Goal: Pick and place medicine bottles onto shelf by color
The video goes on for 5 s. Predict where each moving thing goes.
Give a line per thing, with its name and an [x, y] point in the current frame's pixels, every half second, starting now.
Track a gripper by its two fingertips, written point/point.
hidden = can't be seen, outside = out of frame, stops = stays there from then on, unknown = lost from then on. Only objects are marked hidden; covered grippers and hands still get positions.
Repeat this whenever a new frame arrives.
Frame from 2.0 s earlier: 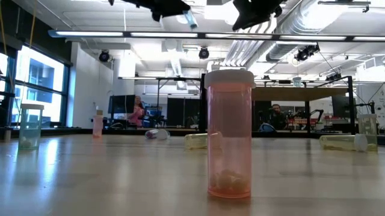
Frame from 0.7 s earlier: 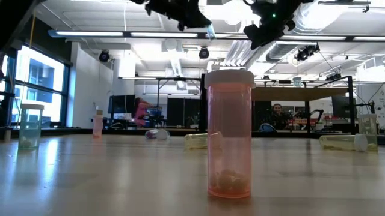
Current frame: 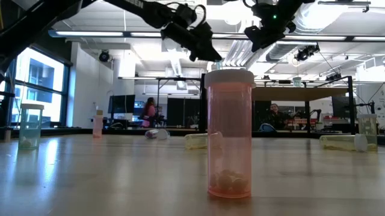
robot's left gripper: [218, 60]/[220, 58] [218, 73]/[220, 72] [218, 78]/[220, 77] [218, 79]/[220, 78] [217, 82]/[220, 80] [216, 78]/[220, 77] [204, 60]/[208, 58] [195, 60]/[197, 55] [186, 67]/[187, 62] [184, 70]/[184, 65] [188, 81]/[190, 77]
robot's right gripper: [254, 51]/[262, 49] [254, 52]/[262, 49] [255, 53]/[263, 50] [256, 53]/[264, 51] [256, 53]/[264, 51] [256, 53]/[264, 51] [256, 54]/[264, 51] [250, 58]/[256, 57] [252, 60]/[258, 59] [244, 54]/[247, 59] [250, 56]/[247, 62]

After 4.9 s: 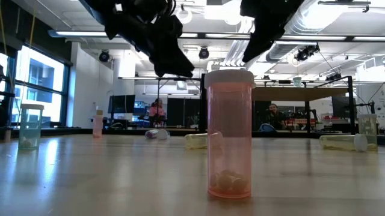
pink pill bottle: [230, 134] [230, 134] [230, 134] [230, 134] [230, 134] [230, 134] [227, 133] [210, 44] [209, 2] [226, 1] hidden
robot's left gripper: [191, 76]/[193, 70] [173, 85]/[175, 83] [160, 72]/[162, 69] [152, 71]/[153, 66] [148, 71]/[149, 66] [148, 72]/[149, 66] [148, 72]/[149, 66] [144, 75]/[144, 70] [147, 73]/[144, 71] [158, 69]/[155, 69] [163, 75]/[164, 77]
robot's right gripper: [246, 56]/[245, 62] [255, 32]/[247, 44] outside/[239, 19] outside/[217, 5] [237, 30]/[202, 60] [234, 85]/[201, 101] [224, 89]/[207, 98] [209, 6]/[196, 21] outside outside [261, 24]/[265, 24]

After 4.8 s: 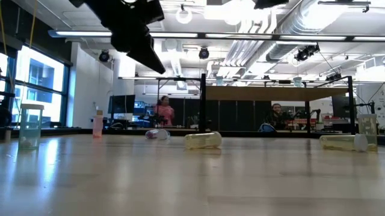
pink pill bottle: hidden hidden [269, 64] [269, 77] [274, 77] [273, 80] [274, 82] stops
robot's left gripper: [164, 72]/[163, 73] [161, 79]/[162, 81] stops
robot's right gripper: [256, 10]/[260, 10] [265, 40]/[269, 41] [264, 64]/[268, 64] [264, 72]/[268, 72] [269, 71]/[273, 71] [268, 75]/[272, 75] [270, 78]/[274, 78] [269, 81]/[273, 82] [270, 82]/[274, 82] [268, 83]/[276, 83] [271, 74]/[278, 75]

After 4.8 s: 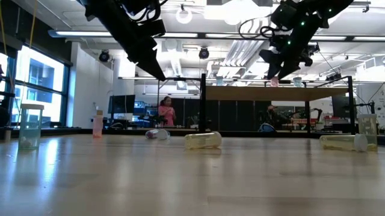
robot's left gripper: [162, 79]/[164, 80] [163, 79]/[165, 79] [168, 74]/[170, 71] [174, 74]/[174, 70] [195, 86]/[197, 81] [201, 117]/[205, 116] [199, 127]/[204, 127] [199, 128]/[204, 126] [195, 130]/[200, 130] [194, 145]/[200, 147] [194, 146]/[198, 147]
robot's right gripper: [269, 79]/[277, 80] [272, 67]/[279, 68] [259, 57]/[266, 61] [259, 59]/[264, 64] [258, 51]/[263, 57] stops

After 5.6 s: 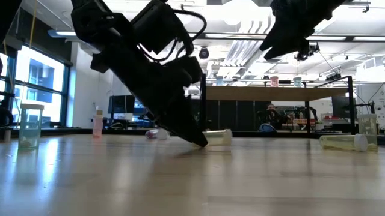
yellow pill bottle: [213, 138] [239, 98] [239, 61] [235, 37] [234, 31] [234, 32] [234, 33] [235, 33] [236, 32] [239, 29] [247, 44]
robot's left gripper: [203, 144]/[205, 144] [232, 105]/[233, 101] [238, 68]/[238, 63] [234, 42]/[234, 38] [233, 39]/[234, 35] [232, 40]/[233, 37] [232, 41]/[233, 38] [232, 42]/[233, 39] [231, 47]/[234, 42] [224, 58]/[228, 52] [224, 61]/[227, 55]
robot's right gripper: [261, 51]/[264, 58] [258, 47]/[260, 53] [251, 24]/[251, 30] [241, 3]/[242, 12] [233, 12]/[235, 21] [233, 19]/[235, 28] [235, 24]/[236, 29] [235, 25]/[236, 30] [236, 26]/[238, 30] [239, 19]/[241, 22] [252, 39]/[255, 40]

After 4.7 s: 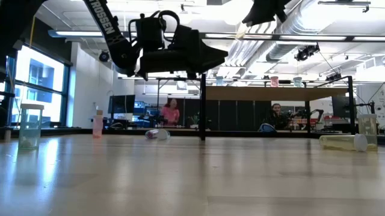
yellow pill bottle: [242, 31] [250, 53] [248, 73] [248, 82] stops
robot's left gripper: [224, 59]/[227, 54] [224, 61]/[227, 56] [225, 62]/[227, 57] [225, 63]/[227, 57] [225, 63]/[227, 58] [225, 63]/[227, 58] [223, 65]/[226, 61] [207, 66]/[208, 61] [171, 55]/[170, 49] [125, 70]/[123, 64] [54, 76]/[42, 65]
robot's right gripper: [244, 24]/[247, 26] [248, 49]/[251, 50] [245, 72]/[248, 73] [244, 80]/[248, 81] [245, 81]/[248, 81] [244, 81]/[250, 82] [241, 70]/[246, 71] [237, 61]/[241, 63] [236, 60]/[238, 62] [230, 48]/[232, 52] [223, 40]/[225, 46]

